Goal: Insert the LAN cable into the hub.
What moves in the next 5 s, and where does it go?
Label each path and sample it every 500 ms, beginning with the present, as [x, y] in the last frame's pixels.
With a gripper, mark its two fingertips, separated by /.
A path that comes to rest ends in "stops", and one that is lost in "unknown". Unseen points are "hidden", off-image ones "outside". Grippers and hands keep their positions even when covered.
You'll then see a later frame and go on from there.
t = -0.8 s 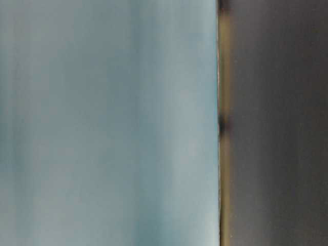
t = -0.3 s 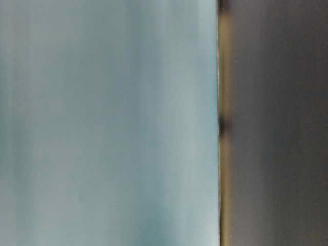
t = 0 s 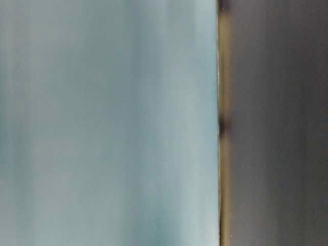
grey Anker hub: hidden hidden hidden hidden hidden [310, 198] [243, 212] [245, 213] [243, 211] [247, 214] [250, 210]
blue LAN cable: hidden hidden hidden hidden hidden hidden hidden hidden hidden [326, 87] [309, 83]
left gripper: outside outside outside outside [327, 231]/[323, 225] [313, 228]/[300, 218] [246, 238]/[230, 231] [248, 242]/[232, 235] [246, 240]/[231, 233] [250, 244]/[235, 236] [254, 239]/[239, 230]
right gripper: outside outside outside outside outside outside outside [327, 69]/[327, 70] [327, 78]/[327, 79] [327, 80]/[327, 81] [310, 105]/[305, 104]

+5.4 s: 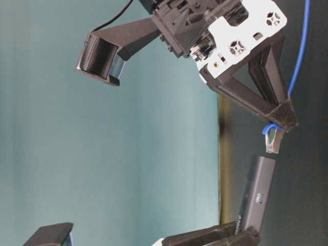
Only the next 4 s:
grey Anker hub: [253, 206] [260, 209] [263, 201] [266, 195] [272, 191] [273, 195] [273, 201] hidden hidden
blue LAN cable: [294, 79] [295, 81] [303, 78] [310, 78] [313, 91] [313, 88] [311, 80] hidden hidden
left gripper: [258, 234]/[242, 224] [266, 234]/[249, 226] [269, 226]/[251, 217] [271, 219]/[253, 209] [275, 215]/[257, 205] [277, 220]/[259, 210] [278, 227]/[261, 216] [278, 238]/[257, 222] [277, 244]/[254, 226]
right gripper: [293, 128]/[284, 125] [291, 133]/[282, 129] [298, 130]/[288, 127] [304, 128]/[295, 125] [311, 130]/[301, 128] [315, 125]/[298, 122] [318, 119]/[293, 115] [301, 65]/[275, 71] [288, 27]/[263, 40]

